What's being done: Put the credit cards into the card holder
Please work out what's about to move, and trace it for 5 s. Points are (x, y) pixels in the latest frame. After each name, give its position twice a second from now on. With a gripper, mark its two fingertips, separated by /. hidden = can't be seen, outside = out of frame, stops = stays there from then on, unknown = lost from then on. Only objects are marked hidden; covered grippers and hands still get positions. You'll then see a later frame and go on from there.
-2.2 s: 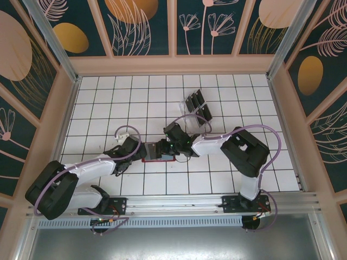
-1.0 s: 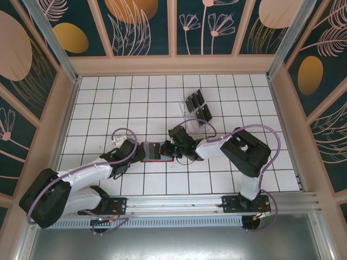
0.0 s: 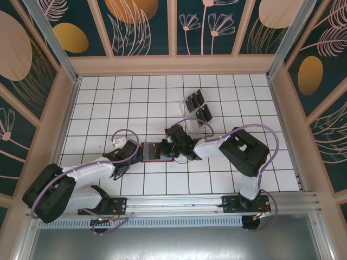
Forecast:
red card holder: (157, 152) (157, 152) (157, 152) (156, 152) (155, 153) (158, 154) (165, 148) stops
robot's left gripper: (118, 158)/(136, 152) (118, 157)/(136, 152) (118, 157)/(136, 152) (118, 157)/(137, 152) (118, 157)/(137, 152) (119, 157)/(137, 152) (119, 157)/(138, 152) (120, 156)/(138, 151) (120, 156)/(139, 151) (127, 153)/(145, 149) (129, 142)/(147, 137)
robot's right gripper: (157, 151)/(157, 151) (155, 148)/(157, 149) (157, 149)/(161, 149) (155, 149)/(159, 149) (149, 151)/(153, 152) (151, 153)/(158, 154) (158, 146)/(164, 147) (160, 147)/(167, 147) (155, 147)/(161, 148) (165, 137)/(173, 137) (173, 139)/(182, 137)

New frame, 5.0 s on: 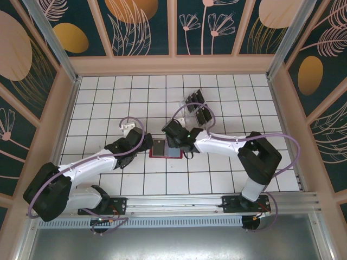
robot's left gripper: (129, 141)/(147, 137) (129, 137)/(148, 134) (133, 137)/(151, 135) (133, 137)/(152, 135) (134, 138)/(152, 136) (142, 142)/(160, 141) (145, 144)/(162, 143) (146, 145)/(162, 144) (147, 146)/(163, 145) (149, 143)/(164, 141) (164, 144)/(178, 143)
robot's right gripper: (173, 138)/(182, 137) (180, 120)/(190, 120) (175, 143)/(185, 141) (178, 142)/(186, 140) (185, 143)/(185, 143) (188, 146)/(188, 146) (181, 144)/(181, 144) stops

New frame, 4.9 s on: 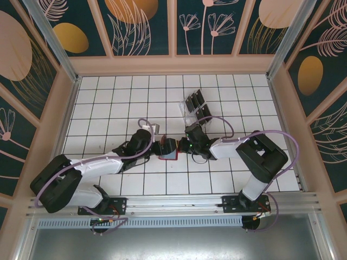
robot's left gripper: (162, 144)/(175, 143) (166, 148)/(180, 146) (171, 145)/(185, 144) (172, 148)/(186, 146) (170, 141)/(185, 139) (153, 129)/(172, 130) (151, 134)/(169, 136) (149, 139)/(167, 142) stops
robot's right gripper: (180, 145)/(180, 145) (186, 145)/(186, 145) (187, 145)/(187, 145) (187, 145)/(188, 145) (187, 143)/(189, 144) (189, 145)/(191, 146) (189, 145)/(191, 146) (189, 146)/(190, 146) (189, 145)/(189, 145) (186, 146)/(190, 147) (186, 146)/(190, 147)

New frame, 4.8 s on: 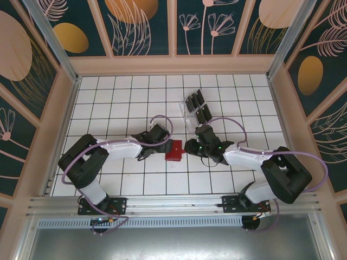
robot's right gripper: (186, 147)/(189, 148) (183, 143)/(188, 144) (187, 146)/(188, 146) (187, 145)/(188, 145) (187, 145)/(188, 145) (188, 146)/(188, 146) (185, 146)/(185, 146) (179, 147)/(179, 147) (177, 147)/(177, 147) stops

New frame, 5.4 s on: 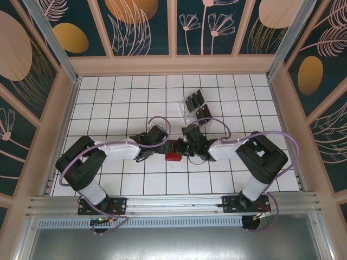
robot's right gripper: (174, 148)/(174, 148) (174, 148)/(174, 148) (175, 147)/(175, 147) (175, 148)/(175, 148) (176, 147)/(176, 147) (177, 147)/(177, 147) (176, 145)/(176, 145) (176, 147)/(176, 147) (178, 144)/(178, 144) (175, 144)/(181, 145) (176, 146)/(182, 147)

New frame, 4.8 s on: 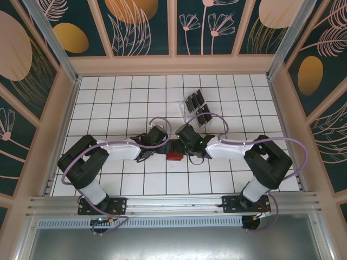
robot's left gripper: (151, 142)/(168, 145) (151, 142)/(168, 145) (151, 142)/(168, 145) (149, 141)/(166, 144) (148, 136)/(166, 138) stops
robot's right gripper: (176, 147)/(183, 148) (176, 147)/(184, 147) (177, 148)/(181, 148) (175, 145)/(182, 145) (175, 146)/(182, 146) (174, 146)/(181, 146) (178, 146)/(179, 146) (178, 146)/(178, 146) (176, 145)/(176, 145) (176, 147)/(176, 147) (173, 143)/(178, 143)

